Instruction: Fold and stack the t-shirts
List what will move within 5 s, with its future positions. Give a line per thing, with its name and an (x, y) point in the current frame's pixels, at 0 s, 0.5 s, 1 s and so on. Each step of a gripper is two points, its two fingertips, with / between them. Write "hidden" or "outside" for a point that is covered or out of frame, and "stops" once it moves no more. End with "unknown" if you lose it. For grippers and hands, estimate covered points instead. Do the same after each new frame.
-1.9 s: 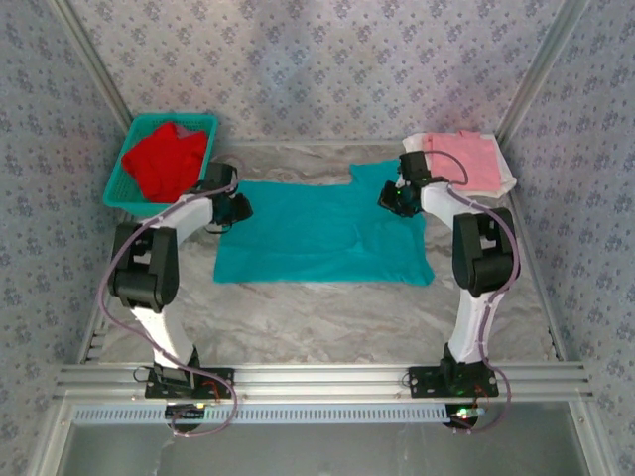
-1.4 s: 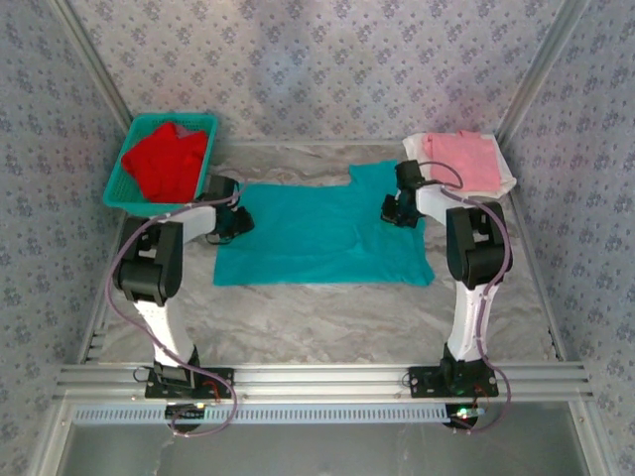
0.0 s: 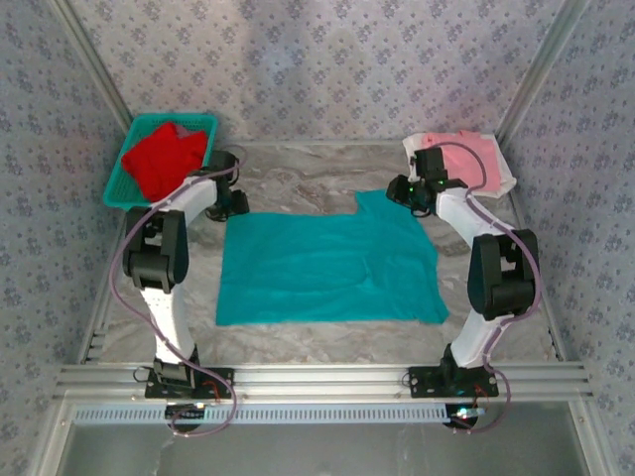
robot's left gripper: (225, 214)/(241, 210) (224, 212)/(240, 209) (234, 211)/(234, 211) (236, 200)/(236, 200) (236, 215)/(236, 215) (237, 213)/(237, 213) (233, 213)/(233, 213) (221, 202)/(221, 202) (222, 202)/(222, 202) (215, 217)/(215, 217) (209, 220)/(209, 220)
robot's right gripper: (391, 192)/(400, 196) (393, 194)/(402, 198) (396, 187)/(406, 191) (395, 171)/(406, 176) (394, 174)/(406, 178) (397, 181)/(405, 183) (399, 188)/(399, 188) (400, 160)/(401, 160) (399, 159)/(400, 159) (410, 163)/(411, 163) (419, 183)/(420, 183)

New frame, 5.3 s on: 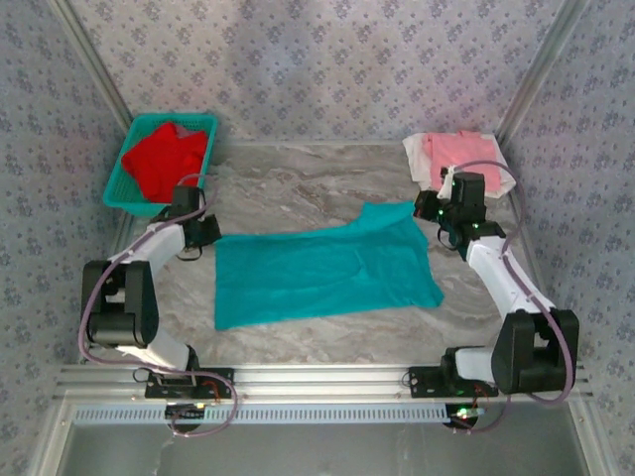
robot's left gripper: (209, 235)/(209, 235) (210, 248)/(211, 248) (209, 266)/(214, 264) (227, 253)/(231, 252) (227, 258)/(231, 256) (227, 258)/(231, 257) (224, 260)/(231, 258) (223, 259)/(231, 257) (218, 256)/(227, 253) (212, 259)/(222, 255) (219, 261)/(221, 261)
robot's right gripper: (419, 198)/(419, 198) (418, 222)/(418, 222) (415, 235)/(423, 238) (360, 244)/(376, 242) (365, 255)/(375, 252) (371, 252)/(372, 252) (357, 279)/(367, 274) (383, 240)/(398, 241) (405, 231)/(413, 233) (410, 224)/(413, 225) (409, 224)/(412, 226)

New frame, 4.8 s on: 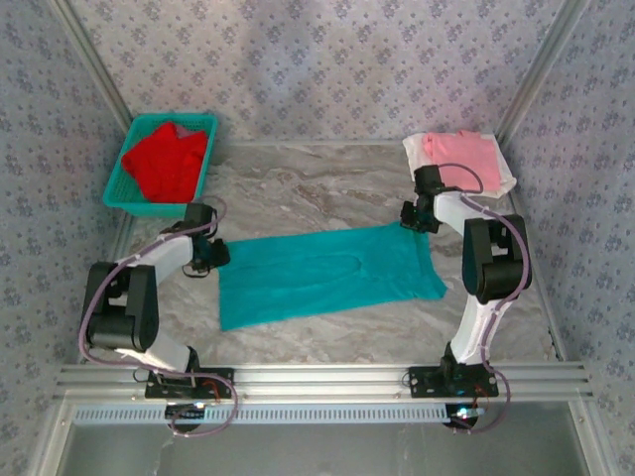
robot's left gripper: (216, 262)/(223, 259) (220, 262)/(220, 262) (218, 259)/(218, 259) (218, 263)/(218, 263) (214, 280)/(221, 277) (224, 253)/(237, 250) (293, 245)/(305, 254) (297, 252)/(308, 261) (299, 255)/(302, 258) (299, 255)/(302, 257) (302, 253)/(302, 253)
robot's right gripper: (409, 225)/(412, 226) (408, 225)/(412, 226) (409, 225)/(412, 226) (413, 226)/(416, 227) (413, 229)/(418, 230) (404, 212)/(414, 215) (399, 227)/(411, 230) (384, 243)/(397, 244) (387, 235)/(401, 236) stops

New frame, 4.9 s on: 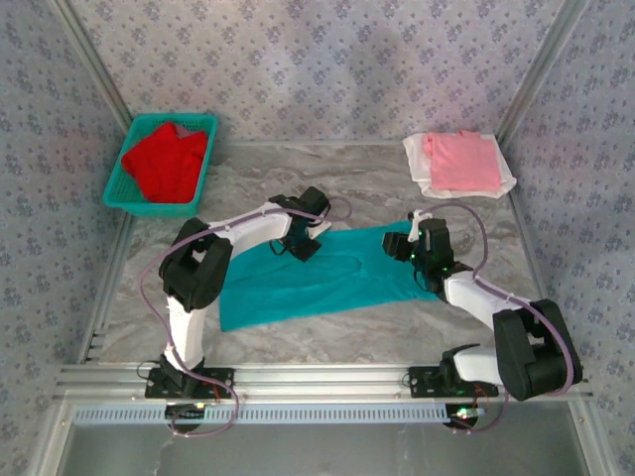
teal t-shirt: (327, 274) (327, 275) (326, 275) (326, 275) (320, 274) (315, 270) (315, 270) (313, 269) (308, 264) stops
robot's left gripper: (302, 252)/(302, 253) (300, 255)/(300, 255) (297, 259)/(305, 267) (263, 253)/(274, 255) (236, 273)/(247, 270) (234, 281)/(244, 278) (256, 241)/(265, 239) (266, 245)/(274, 244) (257, 270)/(266, 269) (261, 260)/(269, 259) (265, 254)/(273, 254)
robot's right gripper: (387, 236)/(401, 237) (388, 236)/(402, 237) (388, 237)/(402, 239) (392, 235)/(393, 235) (387, 239)/(388, 239) (368, 206)/(371, 207) (380, 214)/(384, 215) (381, 240)/(385, 241) (351, 200)/(354, 201) (354, 187)/(360, 189) (358, 208)/(365, 211)

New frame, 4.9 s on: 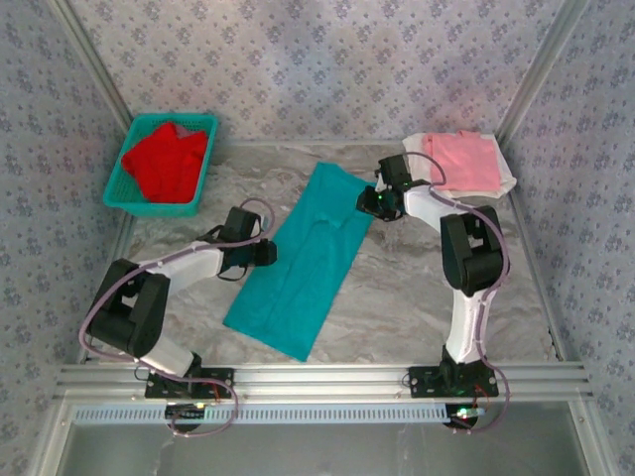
robot's right gripper: (359, 207)/(366, 209) (354, 203)/(361, 207) (352, 200)/(359, 203) (354, 199)/(355, 199) (359, 191)/(360, 192) (361, 202)/(367, 205) (356, 198)/(364, 202) (348, 214)/(357, 218) (343, 217)/(350, 220) (345, 215)/(346, 216) (346, 223)/(352, 227)

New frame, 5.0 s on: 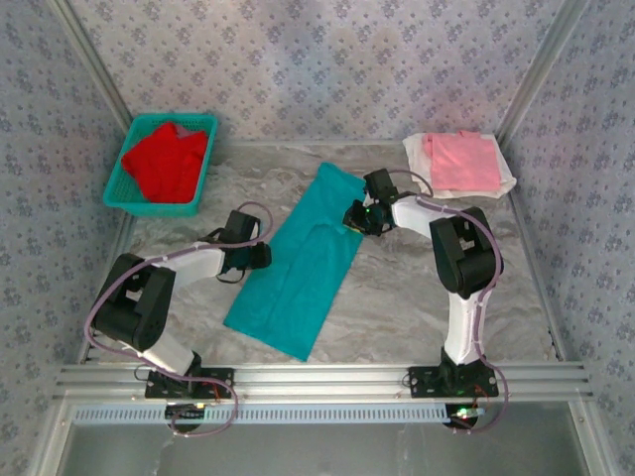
teal t-shirt: (307, 263) (307, 263) (308, 256) (309, 243) (310, 241) (310, 241) (310, 235) (312, 229) stops
robot's left gripper: (259, 257)/(267, 257) (259, 258)/(266, 257) (257, 252)/(265, 251) (255, 245)/(264, 244) (256, 247)/(264, 246) (264, 256)/(271, 255) (264, 254)/(273, 252) (263, 281)/(274, 277) (272, 293)/(277, 292) (274, 297)/(274, 297) (274, 300)/(274, 300)
robot's right gripper: (346, 223)/(352, 226) (355, 207)/(360, 209) (360, 208)/(362, 209) (346, 184)/(350, 186) (350, 201)/(352, 202) (340, 235)/(341, 235) (336, 214)/(336, 214) (339, 207)/(347, 210) (342, 239)/(350, 240) (347, 276)/(358, 278) (346, 292)/(356, 295)

